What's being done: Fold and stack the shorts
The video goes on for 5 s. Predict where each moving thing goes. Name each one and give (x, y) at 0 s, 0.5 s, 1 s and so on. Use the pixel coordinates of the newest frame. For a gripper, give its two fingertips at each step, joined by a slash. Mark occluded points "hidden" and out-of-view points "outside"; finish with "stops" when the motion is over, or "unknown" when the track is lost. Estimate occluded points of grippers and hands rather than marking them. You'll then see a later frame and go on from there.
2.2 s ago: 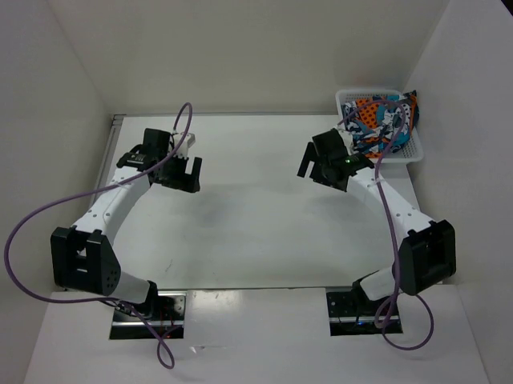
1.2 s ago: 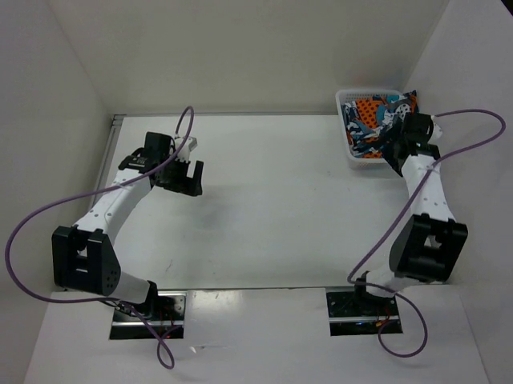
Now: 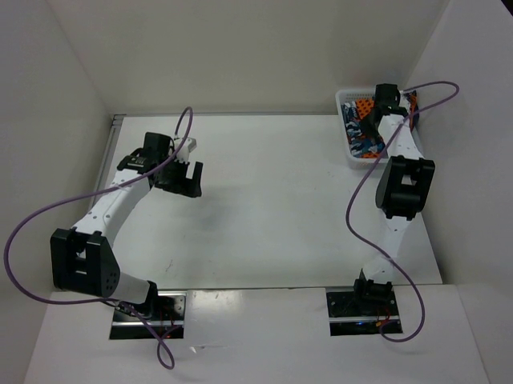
colorful patterned shorts: (379, 124) (363, 109) (294, 143) (258, 204) (258, 204) (259, 205) (271, 199) (282, 206) (285, 216) (285, 213) (270, 181)
robot's left gripper: (177, 188)/(200, 194) (178, 170)/(201, 176) (166, 156)/(190, 160) (169, 160)/(192, 166) (201, 210)/(219, 219) (220, 198)/(230, 203) (241, 173)/(241, 173) (297, 193)/(300, 213) (231, 199)/(244, 213) (238, 212)/(248, 222) (238, 169)/(238, 169)
robot's right gripper: (363, 132)/(363, 132) (352, 48)/(352, 48) (297, 53)/(297, 53) (299, 156)/(326, 166) (268, 196)/(289, 203) (266, 187)/(288, 194) (288, 173)/(312, 185) (323, 181)/(341, 198) (310, 216)/(328, 234) (292, 245)/(304, 255) (284, 192)/(284, 192)

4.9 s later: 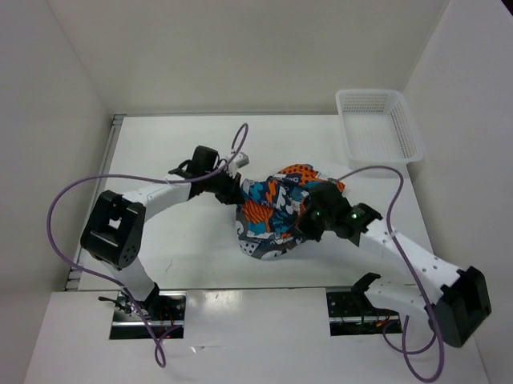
colorful patterned shorts: (284, 208) (237, 115) (247, 180) (252, 202) (252, 202) (252, 201) (254, 193) (254, 179) stops
robot's left gripper: (244, 200)/(244, 200) (201, 87)/(201, 87) (189, 169)/(202, 172) (177, 225)/(195, 229) (183, 250)/(197, 254) (195, 244)/(195, 244) (195, 216)/(195, 216) (191, 167)/(191, 167) (178, 185)/(188, 186) (182, 205)/(199, 207) (184, 200)/(201, 203)
robot's right gripper: (289, 231)/(289, 231) (286, 98)/(286, 98) (304, 196)/(318, 207) (313, 204)/(329, 222) (317, 203)/(331, 223) (319, 226)/(328, 242) (320, 228)/(320, 228) (323, 207)/(323, 207) (316, 210)/(316, 210) stops

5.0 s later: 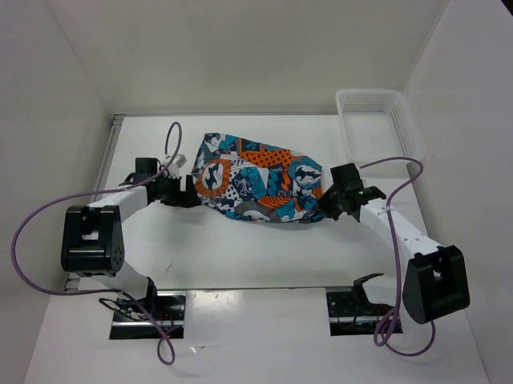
robot's left gripper: (184, 200)/(201, 202) (191, 197)/(205, 200) (188, 187)/(206, 192) (174, 166)/(195, 172) (160, 158)/(183, 163) (156, 141)/(180, 147) (153, 135)/(178, 139) (150, 140)/(177, 144) (141, 129)/(171, 133) (129, 123)/(162, 126) (136, 119)/(167, 125)

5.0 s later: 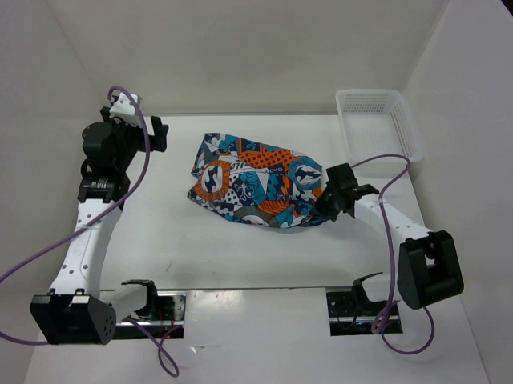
colorful patterned shorts: (256, 182) (256, 182) (256, 182) (256, 182) (257, 182) (257, 181) (257, 180) (250, 154) (240, 106) (239, 141) (256, 186)
robot's left gripper: (136, 119)/(167, 125) (142, 122)/(171, 129) (149, 119)/(177, 129) (173, 173)/(189, 178) (189, 208)/(207, 212) (193, 199)/(210, 203) (201, 198)/(201, 198) (170, 119)/(170, 119) (124, 58)/(124, 58) (147, 122)/(147, 122) (168, 194)/(168, 194)
robot's right gripper: (312, 214)/(312, 214) (312, 214)/(312, 214) (312, 214)/(312, 214) (313, 208)/(313, 208) (317, 210)/(317, 210) (318, 207)/(318, 207) (318, 206)/(318, 206) (318, 149)/(318, 149) (305, 60)/(305, 60) (317, 151)/(317, 151) (317, 213)/(317, 213)

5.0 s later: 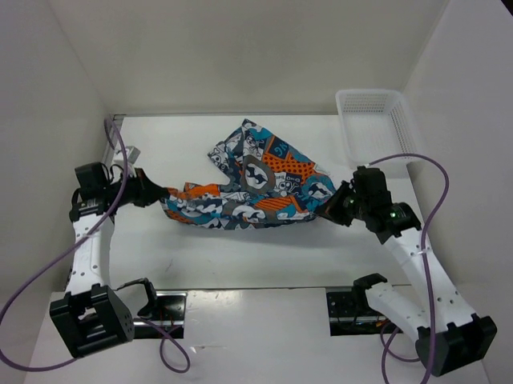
colorful patterned shorts: (256, 186) (256, 189) (246, 173) (236, 153) (231, 144) (225, 187) (235, 201) (234, 198) (239, 209) (240, 221) (249, 230)
robot's left gripper: (167, 190)/(167, 190) (169, 208)/(169, 208) (153, 145)/(153, 145) (138, 107)/(138, 107) (87, 60)/(87, 60) (109, 71)/(109, 71) (147, 122)/(147, 122) (151, 129)/(151, 129) (162, 171)/(162, 171) (173, 210)/(173, 210) (195, 256)/(195, 256)
robot's right gripper: (317, 211)/(317, 211) (317, 220)/(317, 220) (320, 173)/(320, 173) (324, 154)/(324, 154) (371, 128)/(371, 128) (343, 141)/(343, 141) (299, 145)/(299, 145) (286, 137)/(286, 137) (296, 172)/(296, 172) (307, 180)/(307, 180) (322, 194)/(322, 194)

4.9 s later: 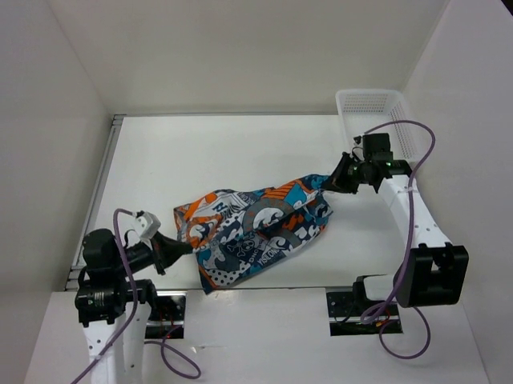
colorful patterned shorts: (250, 229) (247, 233) (249, 236) (250, 236) (246, 229) (236, 209) (232, 202) (232, 202) (243, 198) (234, 197) (207, 200)
robot's left gripper: (192, 245)/(192, 245) (198, 264)/(198, 264) (199, 244)/(205, 256) (206, 215)/(210, 217) (214, 208)/(218, 209) (198, 163)/(213, 166) (169, 183)/(188, 184) (172, 208)/(189, 208) (188, 204)/(203, 206) (194, 195)/(196, 195) (173, 198)/(173, 198)
robot's right gripper: (322, 187)/(322, 187) (322, 214)/(325, 216) (323, 205)/(331, 213) (311, 198)/(317, 203) (305, 199)/(319, 209) (282, 182)/(302, 195) (293, 186)/(314, 199) (297, 200)/(311, 208) (313, 191)/(313, 191) (280, 163)/(280, 163) (237, 173)/(237, 173)

